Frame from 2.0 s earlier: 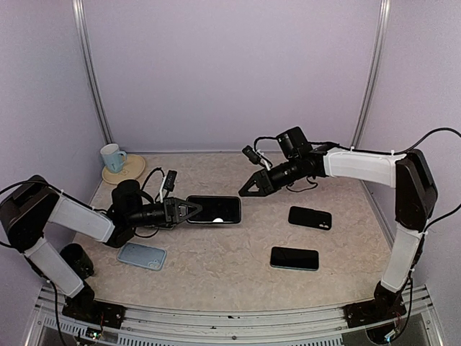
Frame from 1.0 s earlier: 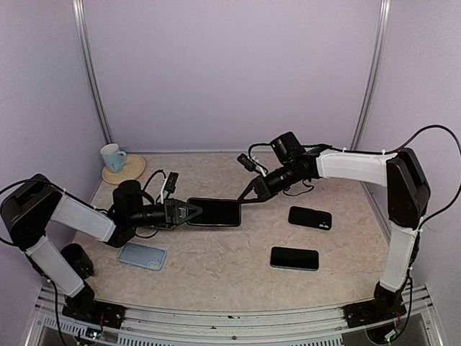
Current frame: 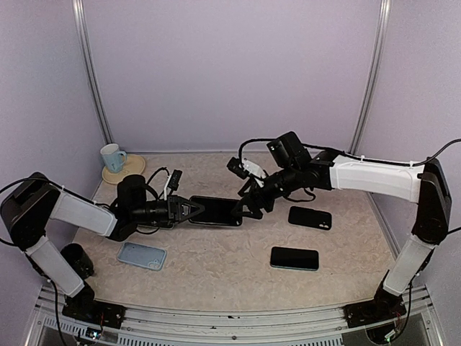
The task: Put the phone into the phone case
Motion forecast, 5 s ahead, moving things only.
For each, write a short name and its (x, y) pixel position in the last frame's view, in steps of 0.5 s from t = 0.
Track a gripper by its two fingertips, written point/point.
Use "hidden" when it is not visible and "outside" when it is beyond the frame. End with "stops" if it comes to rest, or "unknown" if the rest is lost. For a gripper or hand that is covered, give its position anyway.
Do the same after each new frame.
phone in black case: (215, 211) (220, 213) (224, 215) (225, 216) (224, 214) (223, 212) (223, 210) (225, 207) (232, 193) (239, 179) (237, 180)
robot's left gripper: (203, 209)/(203, 208) (209, 213)/(210, 213) (212, 215)/(213, 214) (213, 215)/(214, 215) (213, 214)/(213, 214) (211, 211)/(212, 210) (211, 210)/(212, 209) (206, 203)/(210, 199) (185, 198)/(191, 192) (177, 208)/(185, 201) (173, 206)/(179, 199)
robot's right gripper: (232, 213)/(240, 195) (224, 230)/(229, 198) (221, 233)/(226, 201) (219, 237)/(224, 205) (220, 232)/(223, 207) (218, 233)/(224, 200) (218, 227)/(222, 201) (219, 225)/(224, 200) (231, 207)/(237, 184) (239, 185)/(243, 165) (236, 189)/(237, 170)

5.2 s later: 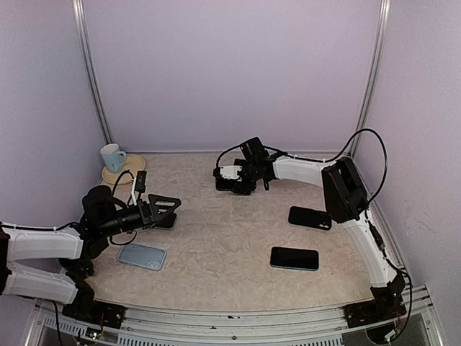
black phone with silver edge: (156, 220) (156, 220) (156, 220) (156, 220) (156, 220) (156, 220) (156, 220) (156, 220) (156, 220) (159, 220) (167, 220)
robot's left gripper: (173, 208)/(179, 201) (177, 214)/(184, 207) (177, 214)/(184, 207) (175, 212)/(183, 205) (165, 210)/(178, 202) (143, 204)/(160, 192) (132, 207)/(150, 191) (130, 215)/(148, 198) (130, 218)/(148, 202) (139, 215)/(157, 199) (156, 215)/(174, 201)
robot's right gripper: (235, 191)/(236, 171) (236, 189)/(238, 167) (235, 188)/(238, 164) (233, 187)/(238, 163) (235, 170)/(250, 148) (238, 194)/(253, 172) (232, 210)/(246, 188) (227, 228)/(237, 203) (218, 233)/(224, 208) (210, 234)/(213, 208) (205, 232)/(209, 207)

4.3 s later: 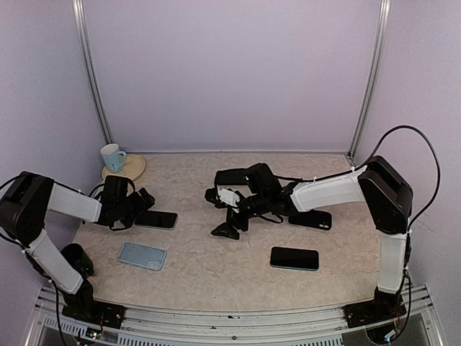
black phone with silver edge: (156, 220) (164, 220) (172, 220) (179, 221) (181, 221) (184, 222) (186, 223) (191, 227) (194, 227) (196, 223) (198, 224)
robot's left gripper: (135, 215)/(153, 199) (151, 215)/(169, 201) (158, 215)/(177, 202) (154, 214)/(172, 201) (159, 214)/(178, 201) (166, 215)/(184, 203) (158, 216)/(176, 203) (152, 217)/(170, 204) (155, 220)/(173, 207) (164, 222)/(179, 210) (175, 219)/(185, 209)
robot's right gripper: (212, 234)/(216, 208) (206, 233)/(210, 207) (203, 226)/(207, 203) (201, 232)/(208, 211) (197, 235)/(205, 214) (195, 234)/(203, 214) (196, 234)/(201, 218) (202, 238)/(206, 222) (205, 237)/(209, 220) (209, 235)/(213, 217) (212, 236)/(215, 216)

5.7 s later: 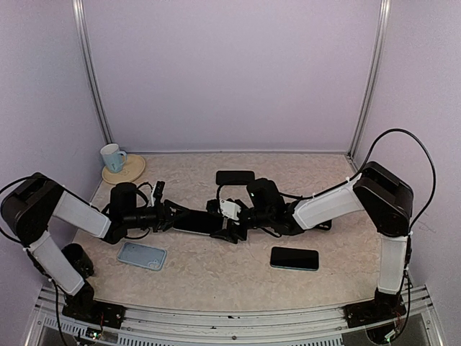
black phone case: (310, 218) (310, 218) (310, 218) (310, 218) (310, 218) (310, 218) (310, 218) (304, 218) (285, 220) (260, 223) (244, 226)
robot's left gripper: (184, 217)/(189, 211) (186, 215)/(188, 213) (188, 212)/(188, 211) (184, 208)/(185, 207) (183, 207)/(183, 206) (184, 208)/(185, 207) stops
robot's right gripper: (211, 235)/(214, 214) (211, 234)/(214, 213) (211, 235)/(215, 211) (221, 210)/(236, 184) (286, 178)/(311, 173) (320, 191)/(340, 198) (320, 207)/(335, 213) (322, 214)/(330, 218) (303, 216)/(307, 217) (278, 219)/(281, 220) (259, 222)/(264, 223)

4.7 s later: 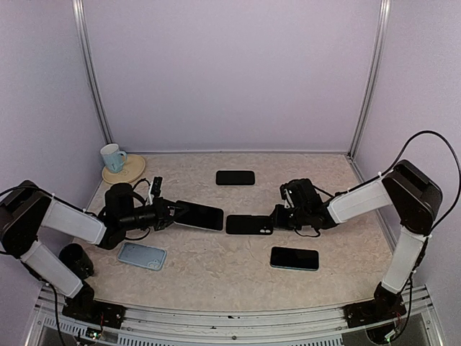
black phone with silver edge: (198, 216) (202, 219) (207, 218) (217, 216) (225, 219) (228, 219) (230, 220) (233, 221) stops
black phone case: (249, 225) (240, 227) (234, 228) stops
robot's left gripper: (187, 210)/(187, 209) (189, 213)/(190, 212) (195, 211)/(196, 210) (206, 209)/(207, 207) (214, 215)/(215, 213) (218, 211)/(219, 210) (220, 214)/(221, 213) (221, 215)/(222, 214) stops
robot's right gripper: (268, 220)/(273, 221) (253, 225)/(259, 226) (250, 208)/(273, 206) (260, 208)/(282, 192) (258, 215)/(275, 195) (260, 220)/(274, 200) (264, 219)/(279, 201) (263, 222)/(279, 205) (259, 228)/(275, 212) stops

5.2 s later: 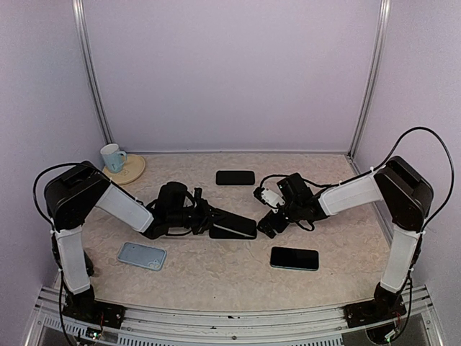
black phone with silver edge: (234, 223) (234, 223) (233, 225) (232, 221) (232, 217) (233, 213) stops
black phone case: (233, 228) (233, 229) (231, 231) (231, 226) (231, 222) (232, 218) (233, 214) stops
robot's left gripper: (224, 218)/(225, 216) (225, 218)/(226, 216) (222, 219)/(223, 218) (220, 221)/(221, 220) (220, 209)/(220, 208) (220, 207)/(220, 206) (222, 203)/(222, 203) (222, 202)/(222, 202) (222, 203)/(222, 203) (221, 203)/(222, 202) (215, 201)/(218, 199)
robot's right gripper: (257, 229)/(273, 212) (257, 229)/(274, 212) (256, 232)/(273, 214) (253, 220)/(267, 206) (251, 219)/(260, 209) (247, 218)/(254, 212) (241, 223)/(245, 221) (240, 220)/(242, 219) stops

